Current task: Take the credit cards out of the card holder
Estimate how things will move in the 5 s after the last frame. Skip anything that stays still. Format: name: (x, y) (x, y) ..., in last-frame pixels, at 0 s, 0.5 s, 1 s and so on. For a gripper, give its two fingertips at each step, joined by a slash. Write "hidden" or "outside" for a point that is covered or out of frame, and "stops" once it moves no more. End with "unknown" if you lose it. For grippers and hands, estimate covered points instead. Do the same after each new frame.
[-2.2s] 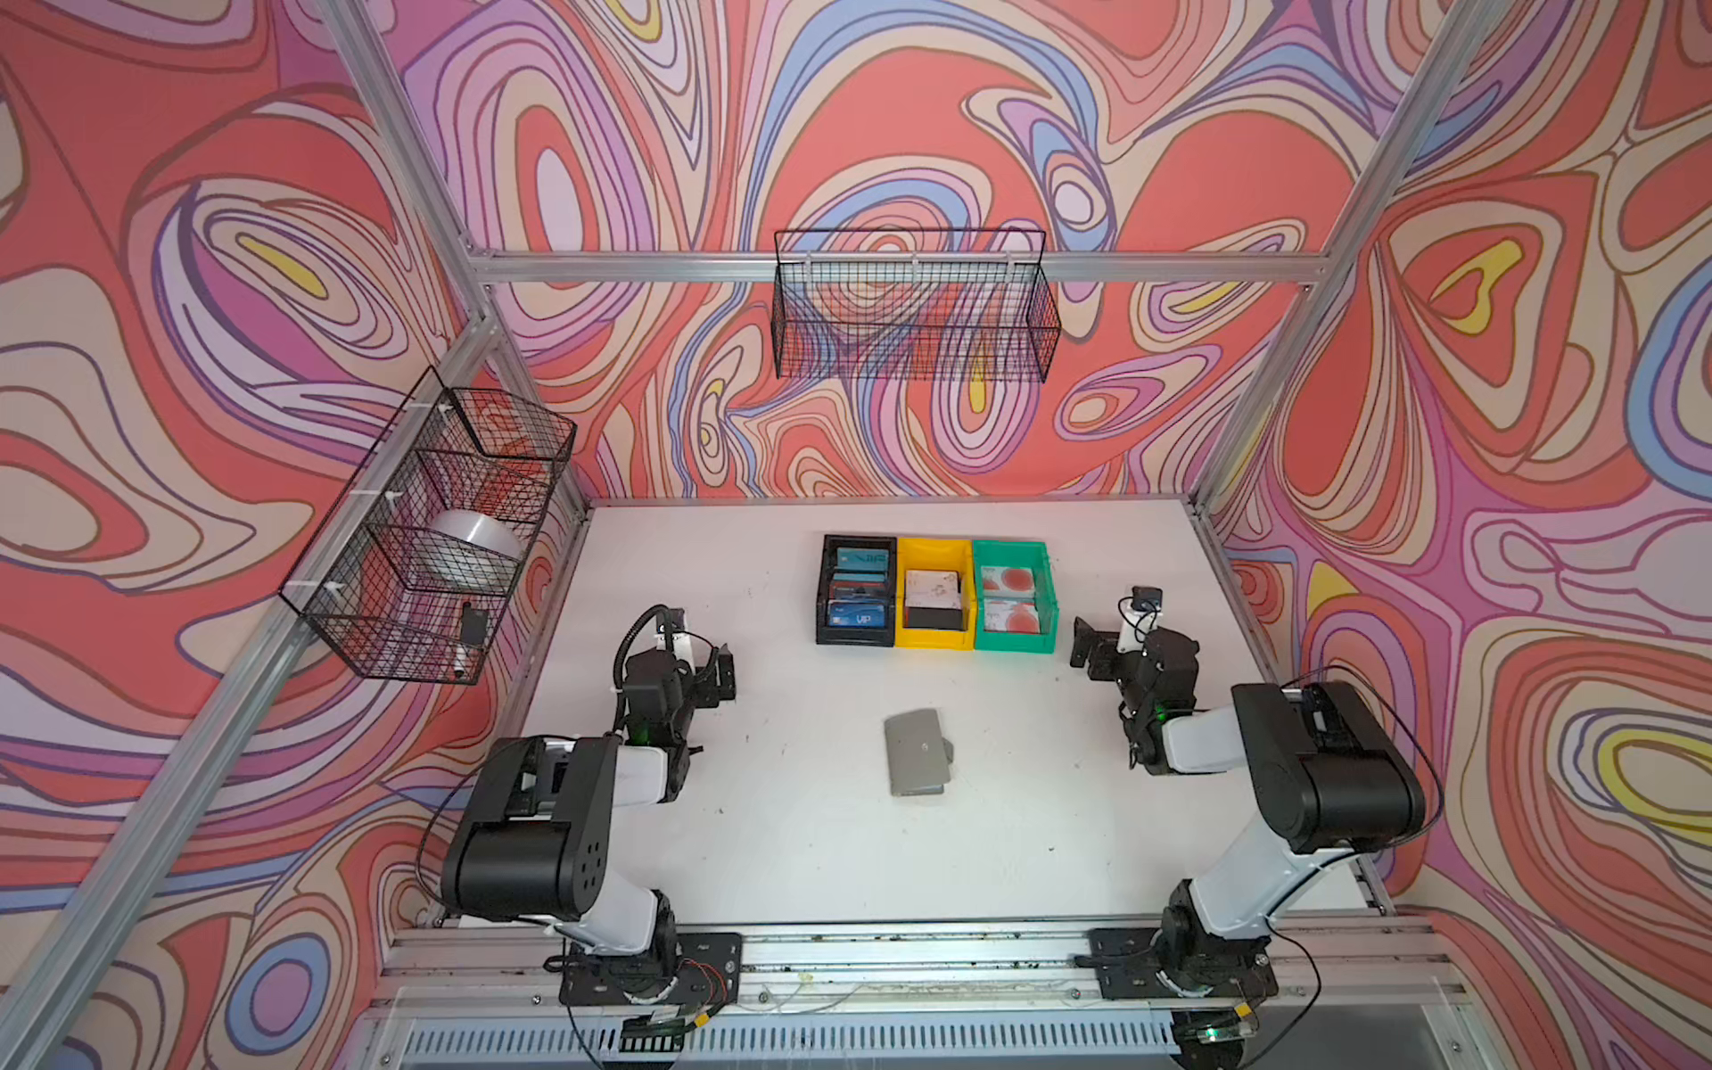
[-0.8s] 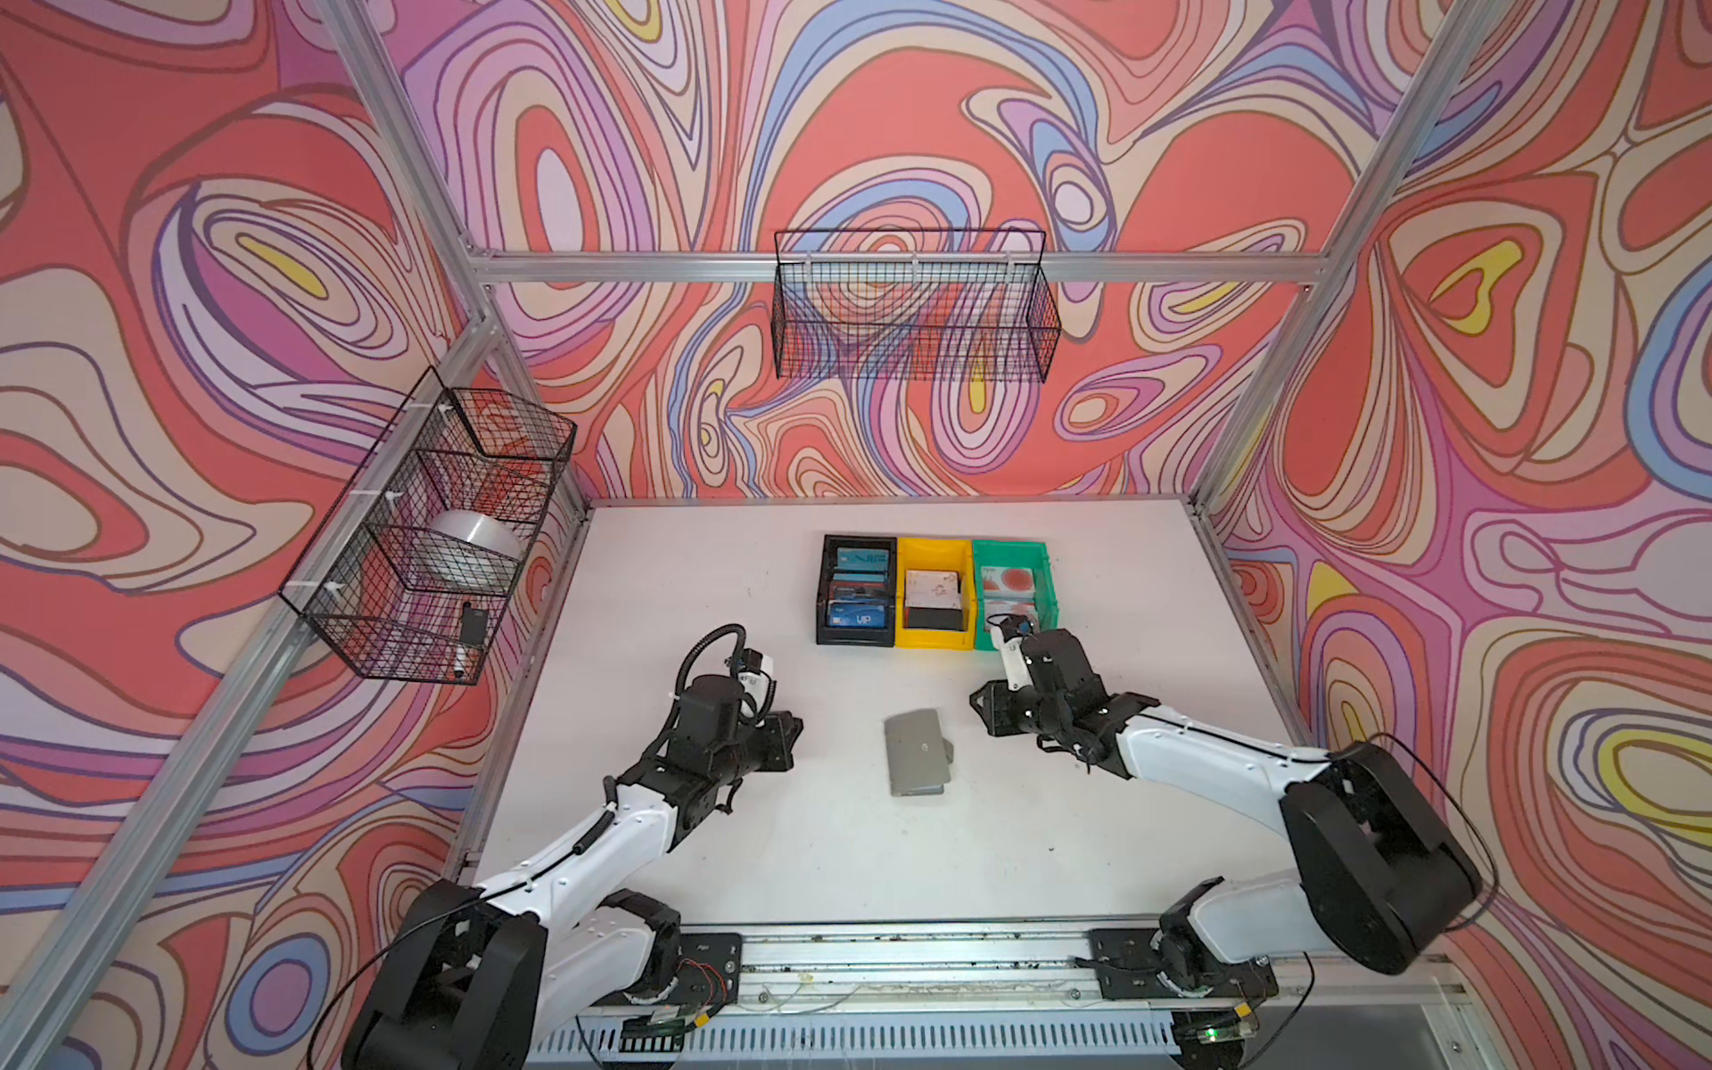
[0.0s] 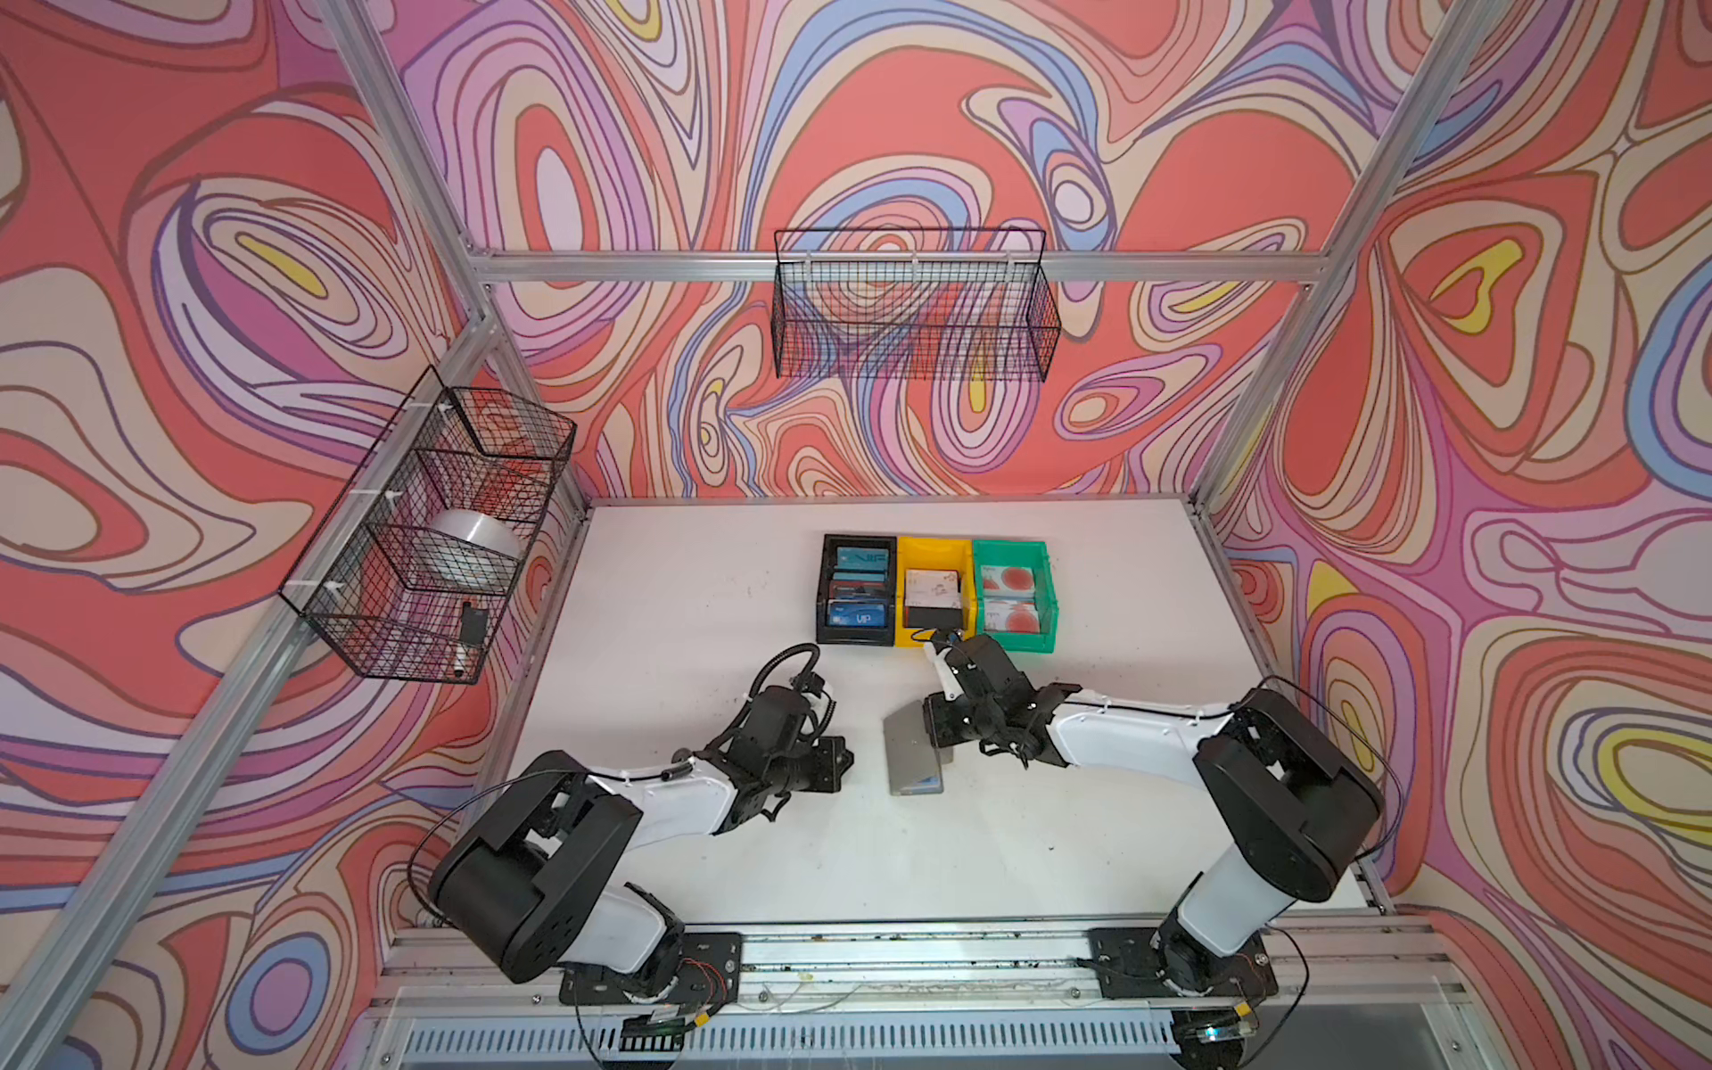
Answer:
grey card holder: (915, 749) (902, 754) (883, 759) (895, 757) (893, 757) stops
robot's left gripper: (853, 759)/(853, 759) (844, 710)/(844, 710) (837, 738)/(837, 738) (848, 731)/(848, 731) (869, 739)/(871, 738) (868, 751)/(875, 749) stops
robot's right gripper: (918, 716)/(925, 714) (863, 725)/(869, 722) (854, 748)/(860, 746) (875, 722)/(883, 720) (914, 756)/(923, 754) (920, 758)/(929, 757) (928, 757)/(937, 756) (926, 753)/(935, 751) (918, 741)/(927, 740) stops

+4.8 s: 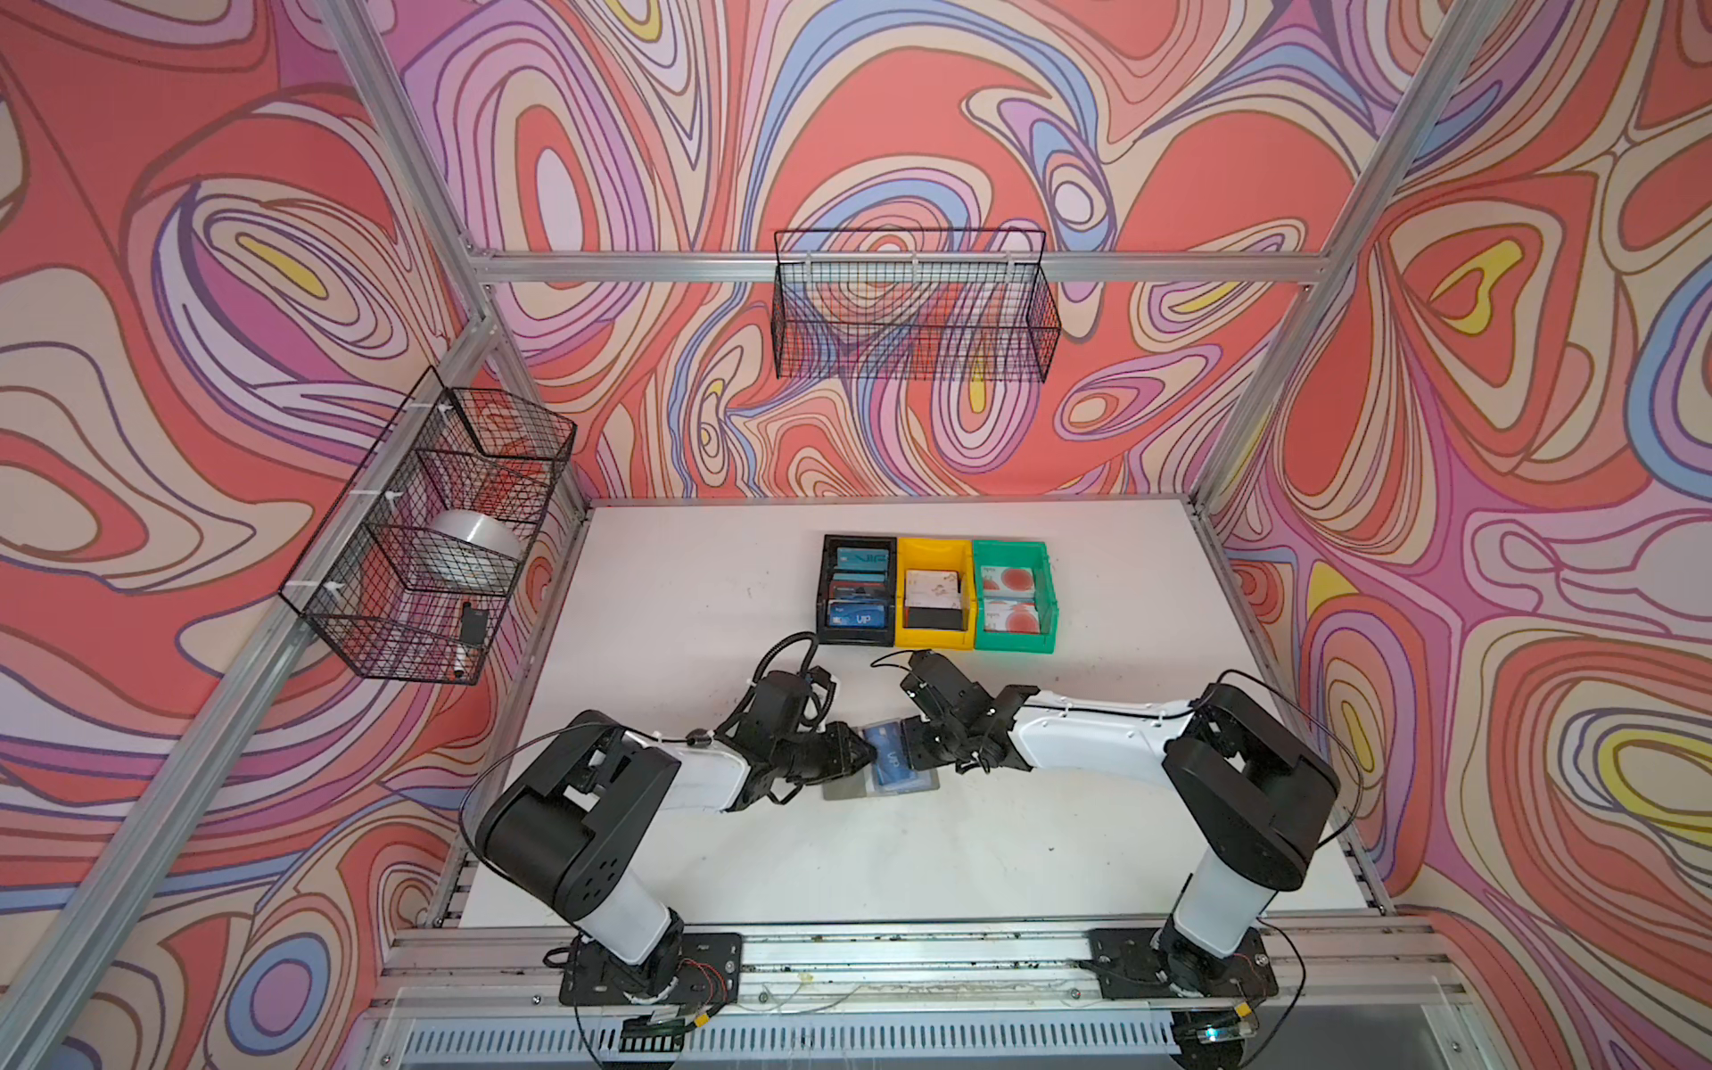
blue credit card: (893, 757) (891, 755) (893, 754) (891, 755) (884, 757) (870, 757) (852, 751) (849, 742) (852, 721) stops
robot's left gripper: (869, 757)/(876, 755) (870, 757)/(873, 756) (873, 755)/(873, 755) (872, 757)/(872, 757) (867, 757)/(867, 757) (853, 757)/(853, 757) (837, 742)/(837, 742) (833, 740)/(833, 740) (838, 714)/(838, 714) stops
robot's right gripper: (908, 745)/(916, 744) (909, 746)/(917, 744) (911, 747)/(920, 746) (925, 758)/(933, 757) (900, 744)/(908, 742) (893, 752)/(901, 750) (894, 754)/(904, 751) (878, 743)/(888, 740) (877, 735)/(889, 733) (859, 717)/(870, 716) (876, 709)/(886, 709)

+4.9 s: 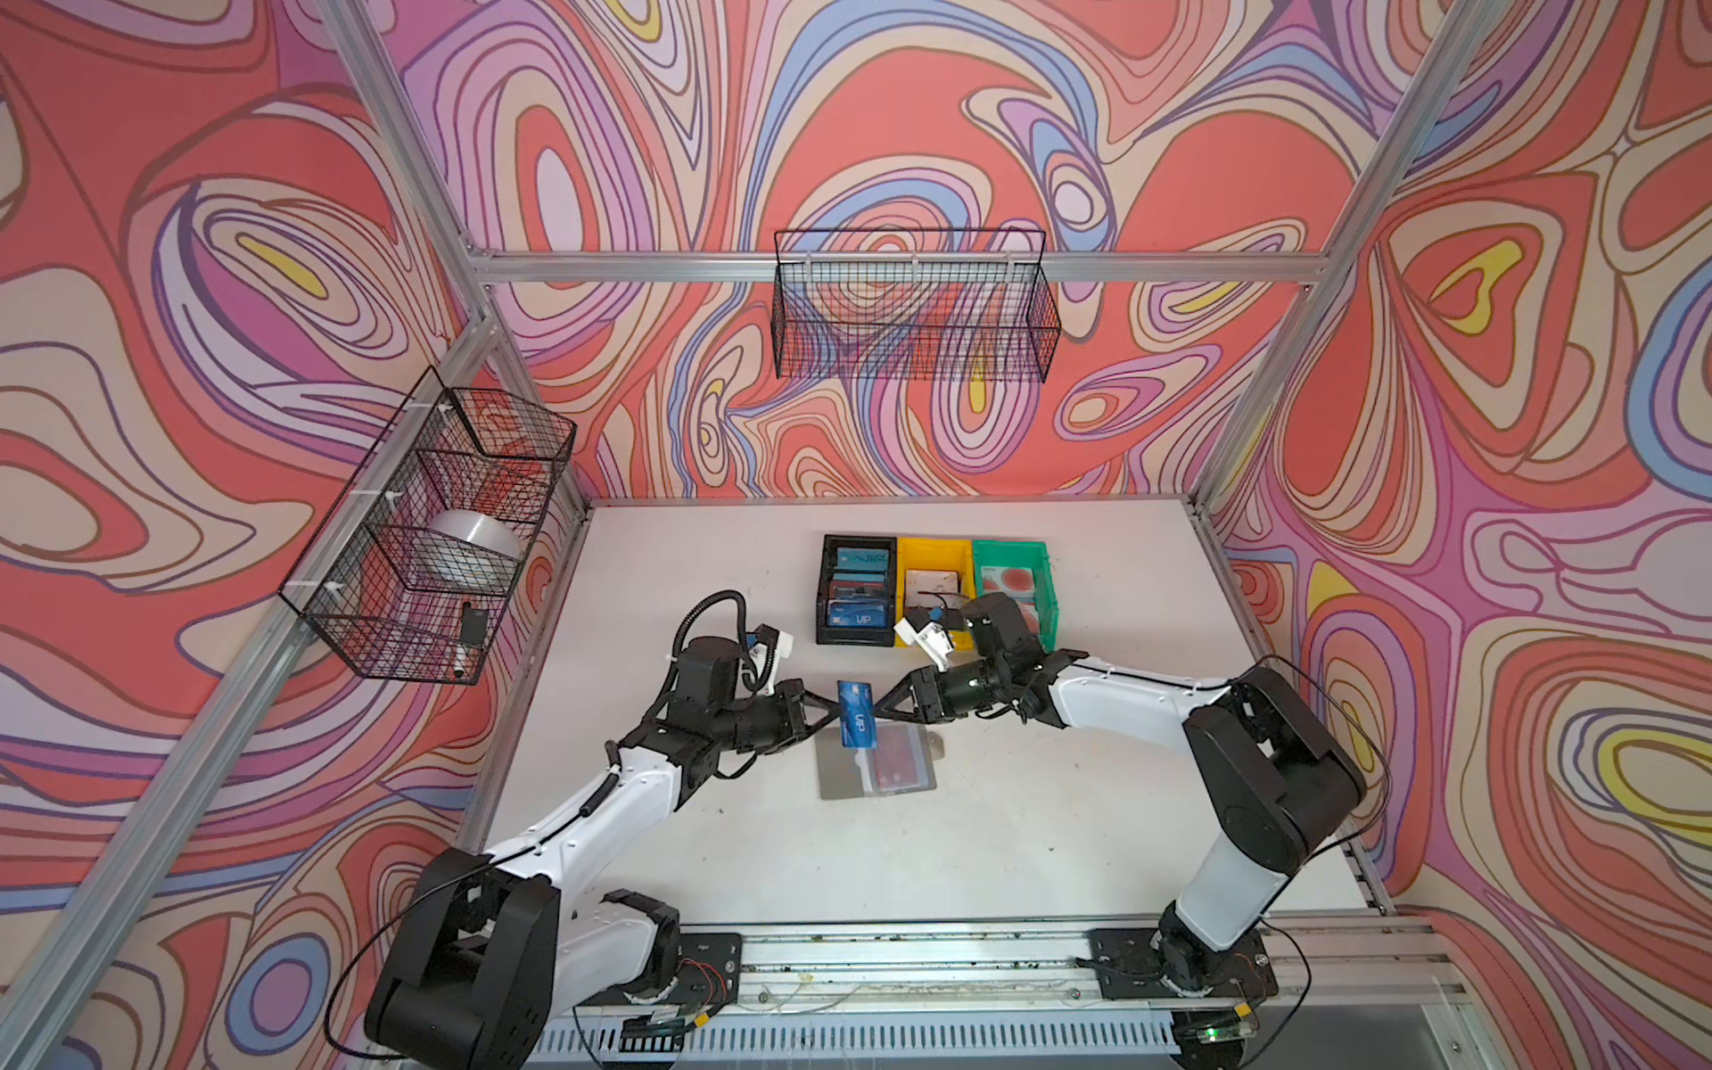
blue credit card: (856, 712) (856, 709) (858, 711) (859, 713) (847, 682) (859, 640) (886, 637) (875, 614) (862, 607) (855, 598) (851, 613)
robot's left gripper: (839, 710)/(839, 710) (841, 707)/(841, 707) (841, 706)/(841, 706) (840, 720)/(840, 720) (832, 725)/(844, 718) (815, 720)/(829, 714) (803, 718)/(818, 712) stops
robot's right gripper: (874, 711)/(885, 711) (870, 713)/(879, 714) (865, 707)/(870, 709) (865, 708)/(866, 708) (862, 697)/(862, 697) (848, 599)/(848, 599) (888, 631)/(889, 631) (877, 607)/(878, 606) (866, 603)/(866, 603) (858, 590)/(858, 590) (854, 611)/(854, 611)

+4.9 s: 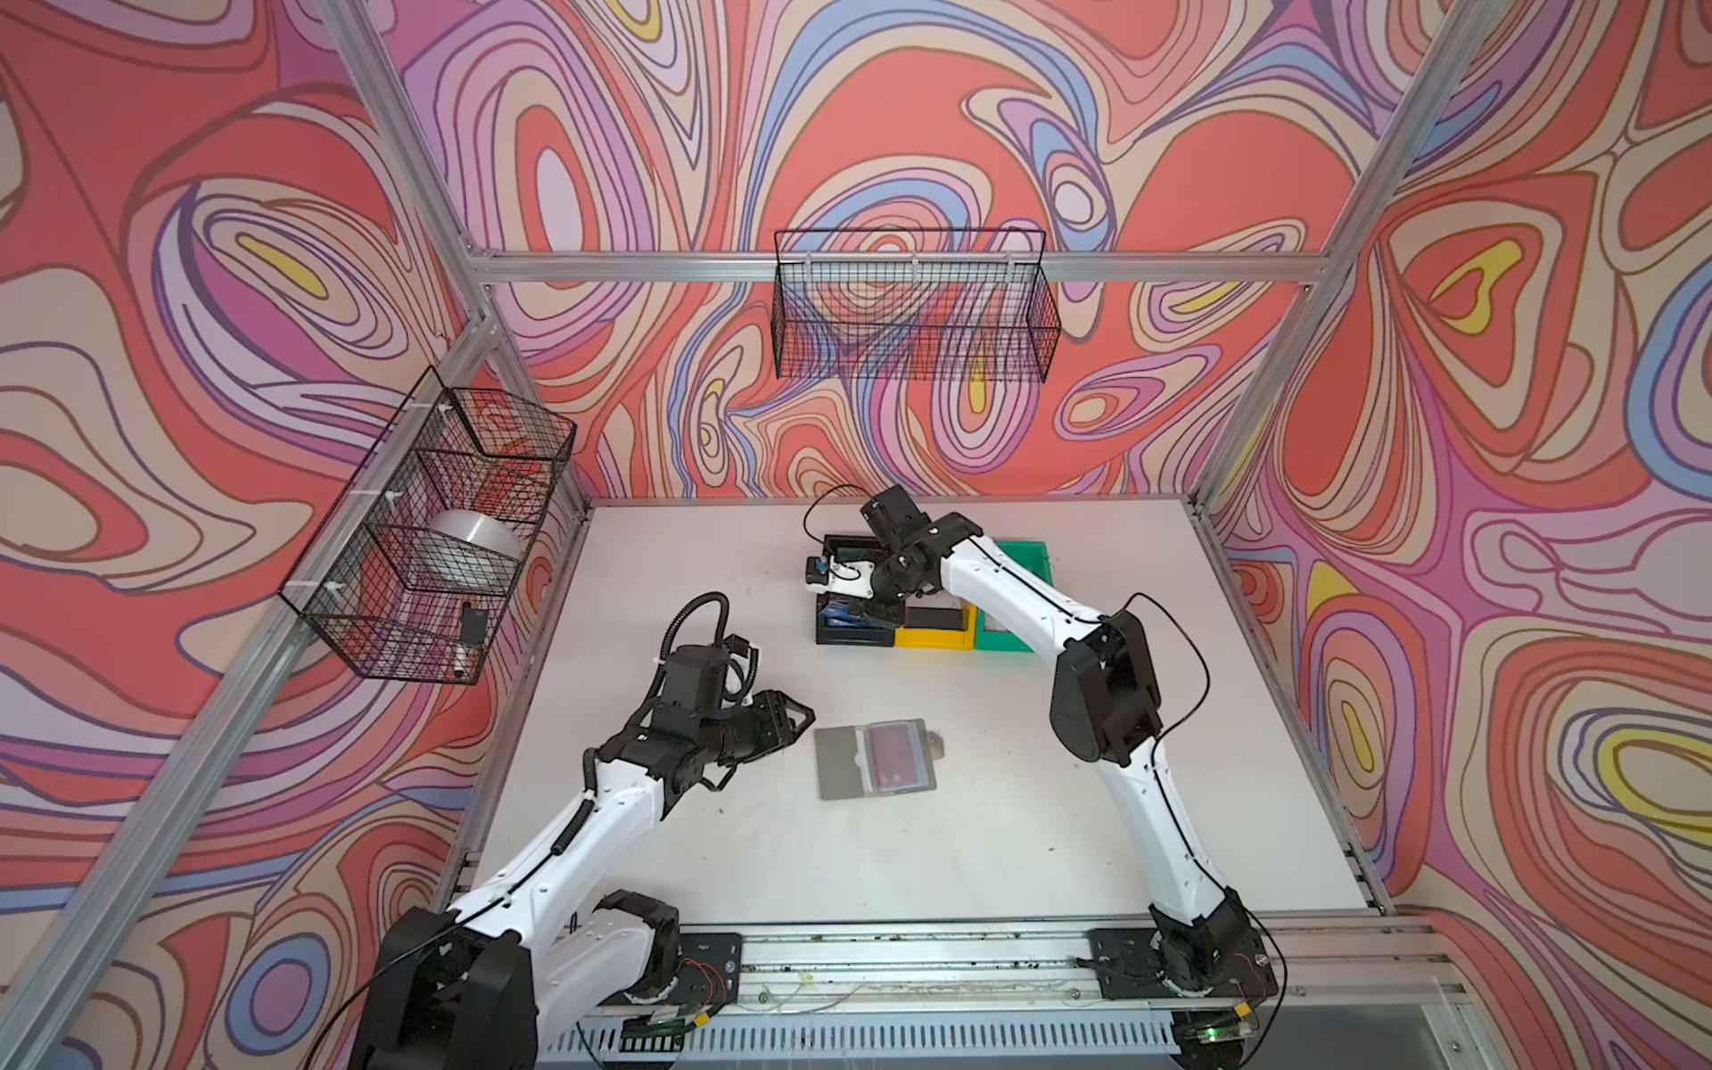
robot's left gripper: (796, 724)/(812, 716) (795, 722)/(812, 714) (792, 721)/(809, 714) (792, 721)/(809, 714) (791, 721)/(808, 713) (790, 721)/(806, 713) (800, 729)/(816, 721) (828, 748)/(844, 741) (847, 750)/(861, 743) (845, 755)/(852, 752) (843, 766)/(849, 763)
robot's right gripper: (853, 611)/(853, 610) (859, 609)/(859, 608) (858, 608)/(858, 607) (859, 620)/(859, 619) (860, 620)/(860, 613) (850, 601)/(854, 580) (878, 606)/(890, 589) (916, 737)/(926, 733) (910, 731)/(916, 728) (913, 744)/(913, 744) (903, 750)/(903, 750)

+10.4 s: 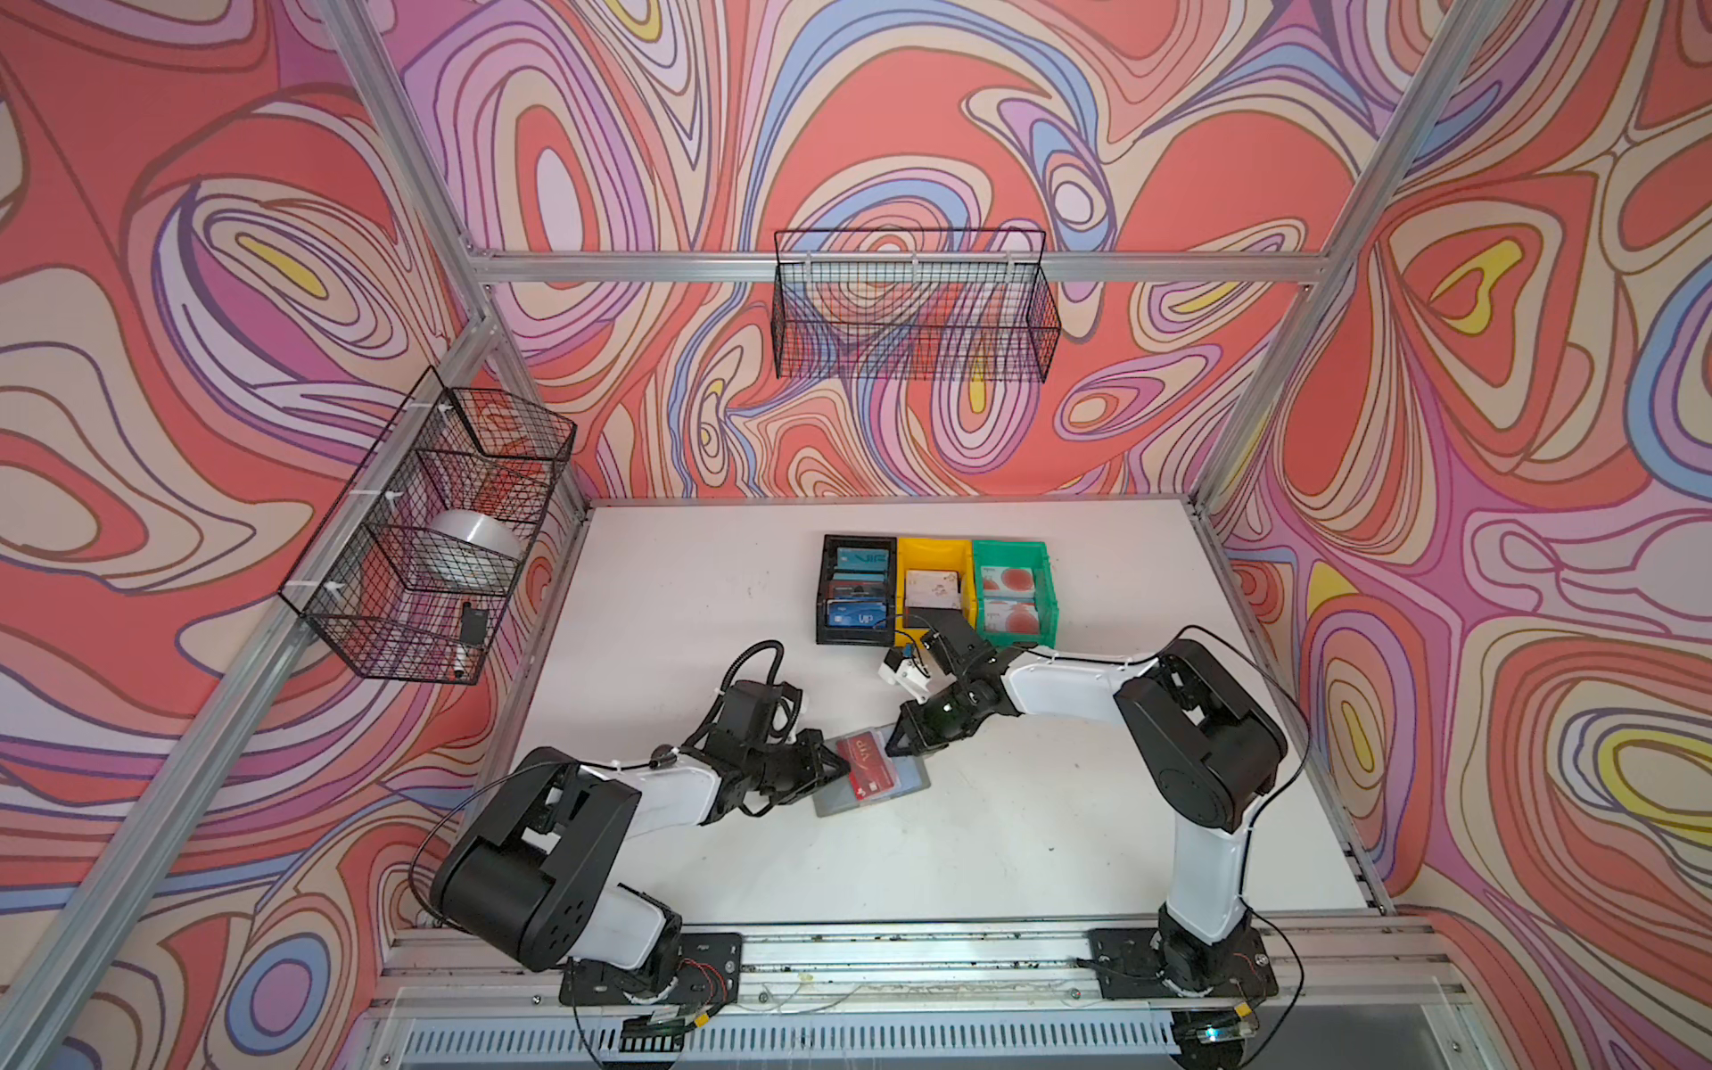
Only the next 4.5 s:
red credit card: (867, 765) (853, 766) (841, 759) (840, 721) (862, 699) (881, 668) (912, 629) (931, 602) stops
robot's left gripper: (847, 770)/(847, 769) (833, 770)/(833, 770) (824, 762)/(824, 762) (822, 726)/(822, 726) (847, 708)/(847, 708) (863, 669)/(863, 669) (898, 622)/(898, 622) (922, 595)/(922, 595) stops
robot's right gripper: (889, 755)/(890, 755) (890, 755)/(890, 755) (901, 765)/(901, 765) (911, 741)/(914, 741) (903, 704)/(906, 704) (930, 673)/(934, 674) (980, 641)/(987, 642) (1000, 649)/(1007, 650) (1007, 663)/(1014, 664) (1011, 670)/(1018, 671)

